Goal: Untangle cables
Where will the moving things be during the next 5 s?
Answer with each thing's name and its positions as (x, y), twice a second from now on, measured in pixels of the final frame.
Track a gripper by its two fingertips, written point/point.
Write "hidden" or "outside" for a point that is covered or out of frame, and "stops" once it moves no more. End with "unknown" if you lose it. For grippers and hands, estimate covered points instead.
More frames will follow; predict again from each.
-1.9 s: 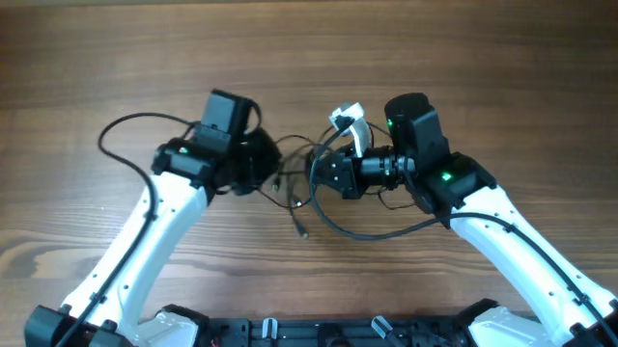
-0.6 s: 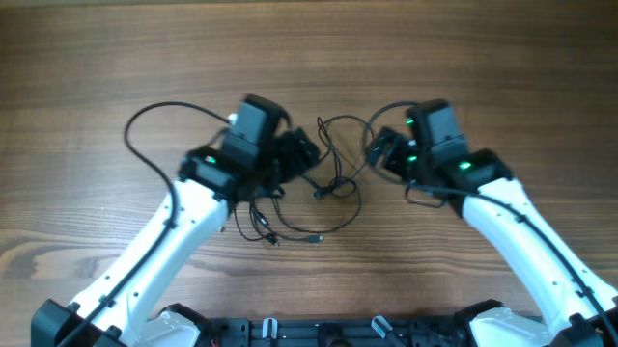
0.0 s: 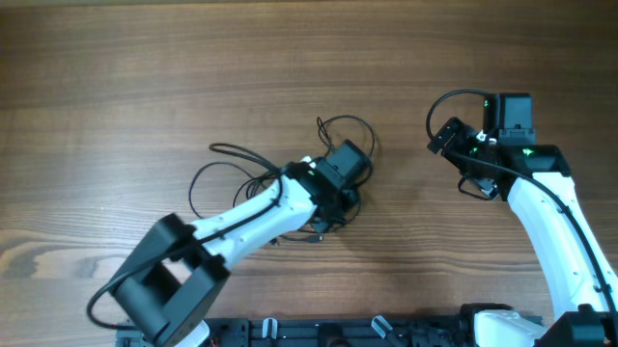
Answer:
robot's left gripper: (331, 215)/(347, 200) (332, 199)/(342, 188) (328, 197)/(328, 197) (280, 165)/(324, 151) (254, 162)/(294, 130) (253, 162)/(293, 131) (251, 175)/(294, 147) (280, 165)/(314, 162) (295, 166)/(323, 165) (301, 172)/(325, 170) (297, 178)/(297, 178)
robot's right gripper: (435, 139)/(472, 169) (434, 142)/(472, 170) (433, 146)/(472, 172) (388, 149)/(412, 153) (341, 187)/(356, 195) (337, 173)/(341, 185) (322, 152)/(322, 153) (324, 158)/(324, 158) (325, 159)/(325, 159) (325, 159)/(325, 159) (336, 150)/(336, 150)

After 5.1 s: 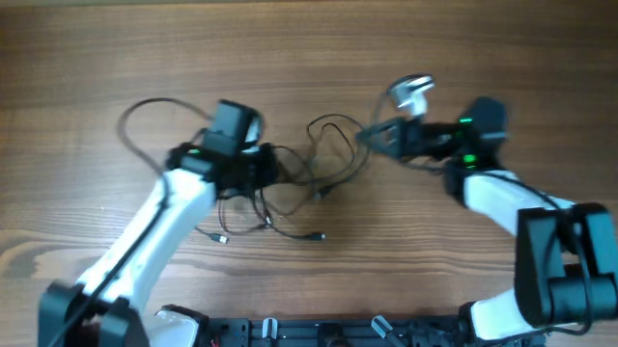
thin black cable: (288, 176) (267, 172) (265, 173) (265, 173) (265, 173) (270, 170) (275, 166) (276, 168) (276, 168) (280, 170) (295, 169)
thick black USB cable: (309, 173) (295, 172) (292, 173) (292, 173) (290, 173) (293, 177) (297, 172) (295, 172) (295, 172) (295, 172) (305, 174)
black cable with small plugs: (261, 193) (253, 185) (256, 186) (257, 187) (258, 186) (259, 183) (249, 177) (261, 177) (261, 177) (267, 178) (282, 179)
robot's left gripper: (273, 173)/(273, 173) (241, 161)/(241, 161) (271, 165)/(271, 165) (273, 166)/(273, 166) (285, 167)/(285, 167) (260, 191)/(260, 191) (227, 169)/(227, 169) (256, 166)/(256, 166) (256, 166)/(256, 166) (269, 167)/(269, 167) (299, 155)/(299, 155)
robot's right gripper: (364, 133)/(364, 133) (361, 135)/(358, 139) (292, 154)/(297, 160) (280, 141)/(285, 152) (281, 132)/(285, 145) (313, 120)/(313, 120) (423, 105)/(422, 107) (318, 163)/(316, 154) (325, 156)/(354, 142) (314, 158)/(353, 148) (306, 153)/(343, 148)

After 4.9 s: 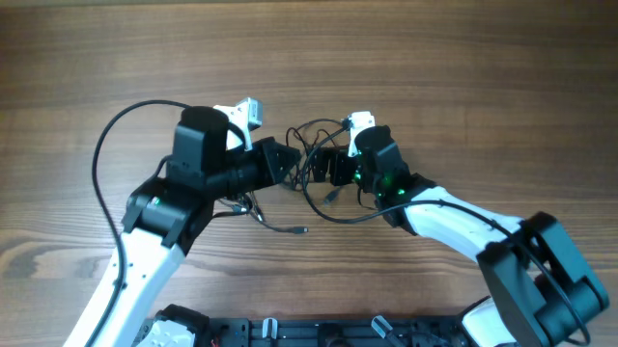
thin black cable: (285, 170) (338, 166) (380, 172) (380, 172) (379, 172) (366, 167) (347, 159) (344, 159) (340, 159) (336, 159) (333, 161)
thick black USB cable: (296, 172) (338, 183) (380, 183) (380, 183) (379, 183) (370, 182) (356, 181) (354, 182) (352, 183) stops
black cable with small plugs: (272, 177) (319, 185) (359, 189) (359, 189) (359, 189) (353, 189) (342, 188) (338, 189) (333, 190) (328, 192) (325, 193)
robot's left gripper: (298, 154)/(298, 154) (263, 182)/(263, 182) (208, 166)/(221, 160) (260, 153)/(293, 135) (265, 162)/(300, 139) (265, 172)/(299, 146) (293, 159)/(328, 140) (367, 146)/(397, 128) (314, 203)/(343, 177) (292, 141)/(301, 134) (287, 143)/(306, 130)
robot's right gripper: (309, 152)/(346, 147) (409, 132)/(448, 152) (470, 137)/(502, 167) (394, 140)/(417, 138) (379, 166)/(399, 162) (361, 148)/(361, 148) (356, 95)/(356, 94) (356, 103)/(356, 103) (527, 5)/(528, 5) (479, 61)/(495, 69) (364, 140)/(380, 144)

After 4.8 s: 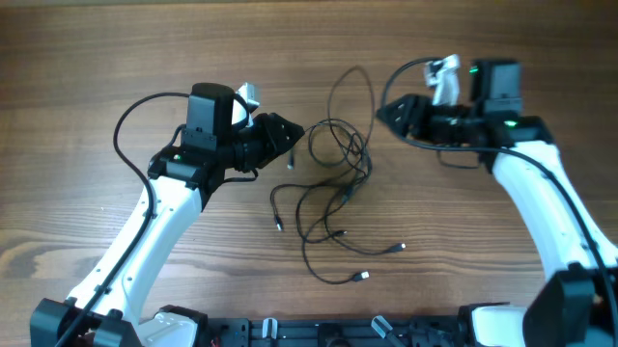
thin black cable: (333, 159) (333, 165) (333, 170) (337, 166) (390, 130) (465, 91) (492, 75) (453, 87) (440, 93) (484, 115) (604, 130)
thick black USB cable: (348, 185) (348, 186) (348, 188) (350, 187) (354, 186) (359, 187) (364, 180) (372, 176) stops
black cable with small plugs: (325, 193) (325, 193) (324, 193) (330, 194) (339, 190) (322, 184) (297, 188) (297, 193) stops
robot's left gripper: (290, 141)/(303, 131) (284, 152)/(305, 137) (270, 162)/(300, 135) (285, 162)/(319, 136) (334, 172)/(366, 150) (270, 204)/(294, 182) (243, 198)/(263, 177) (262, 188)/(286, 168) (264, 186)/(286, 169) (270, 185)/(289, 171) (279, 185)/(299, 172)
robot's right gripper: (378, 114)/(395, 120) (354, 156)/(374, 160) (331, 159)/(363, 143) (360, 114)/(360, 114) (361, 107)/(361, 107) (568, 46)/(568, 46) (566, 70)/(566, 70) (477, 2)/(477, 2) (504, 37)/(503, 40) (561, 70)/(561, 70) outside

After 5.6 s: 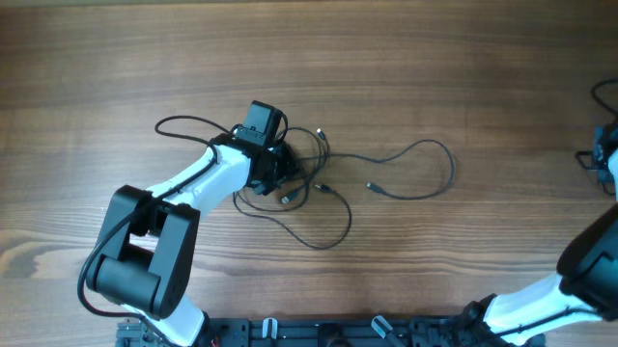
thin black cable: hidden hidden (598, 220) (594, 214) (592, 213) (591, 206) (591, 192) stops
robot's left gripper: (281, 181)/(300, 168) (292, 180)/(316, 164) (302, 187)/(330, 173) (311, 192)/(338, 180) (311, 192)/(338, 180) (311, 192)/(338, 180) (312, 192)/(338, 180) (286, 162)/(324, 140) (212, 200)/(235, 156) (194, 211)/(218, 167) (202, 213)/(225, 169)
robot's right gripper: outside (568, 97)/(575, 141) (596, 172)/(601, 221) (580, 193)/(580, 193) (576, 166)/(589, 202) (565, 194)/(566, 195) (605, 127)/(616, 171) (518, 89)/(531, 127) (335, 140)/(367, 123) (300, 181)/(314, 157) (306, 168)/(311, 157)

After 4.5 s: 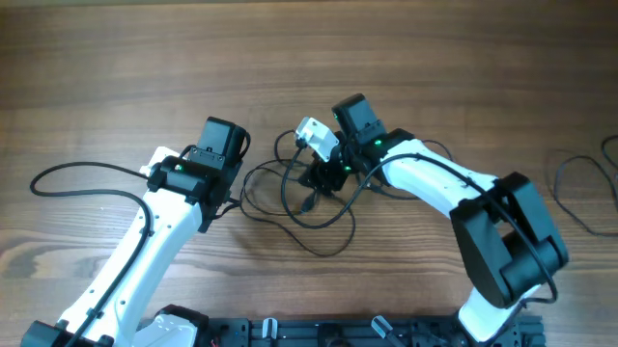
thick black USB cable: (372, 172) (370, 170) (369, 169) (369, 167) (369, 167) (369, 167) (386, 130) (430, 157) (436, 158) (437, 151) (439, 147)
black cable with small plugs: (297, 197) (297, 195) (296, 194) (295, 192) (295, 192) (295, 192) (282, 179) (282, 175) stops
robot's left gripper: (194, 211)/(218, 167) (202, 213)/(225, 169) (210, 216)/(233, 172) (239, 211)/(260, 177) (235, 191)/(275, 173) (246, 175)/(261, 172) (228, 168)/(228, 168) (228, 169)/(229, 169) (228, 169)/(229, 168) (228, 169)/(229, 168) (229, 166)/(232, 164)
robot's right gripper: (300, 181)/(314, 157) (306, 168)/(311, 157) (307, 160)/(307, 160) (303, 144)/(303, 144) (306, 150)/(306, 150) (306, 151)/(306, 151) (412, 79)/(412, 79) (444, 140)/(445, 140) (399, 149)/(400, 149) (410, 143)/(450, 158) (467, 166)/(503, 196)

